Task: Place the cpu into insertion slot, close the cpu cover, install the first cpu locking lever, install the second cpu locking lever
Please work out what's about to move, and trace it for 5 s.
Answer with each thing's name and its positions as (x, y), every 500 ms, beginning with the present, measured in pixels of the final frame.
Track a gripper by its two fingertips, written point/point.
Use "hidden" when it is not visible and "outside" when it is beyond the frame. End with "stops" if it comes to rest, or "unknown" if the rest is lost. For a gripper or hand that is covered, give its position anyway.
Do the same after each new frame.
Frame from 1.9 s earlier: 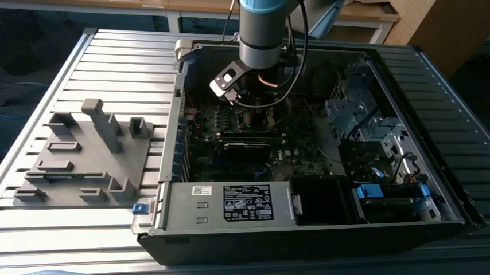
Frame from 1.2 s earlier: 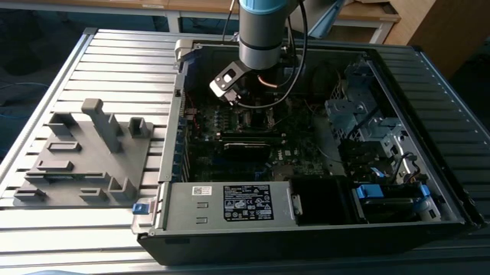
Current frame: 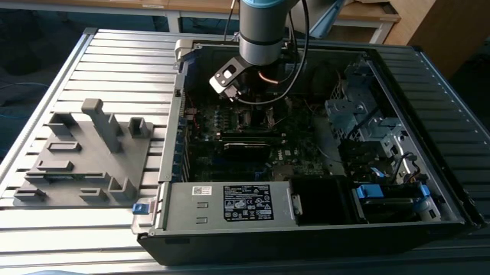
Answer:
gripper: (256, 126)/(255, 111) (256, 126)/(255, 111) (256, 126)/(255, 112) (256, 123)/(255, 115) (255, 120)/(255, 119) (255, 119)/(255, 119) (255, 120)/(255, 120) (255, 120)/(255, 120) (256, 117)/(256, 117) stops

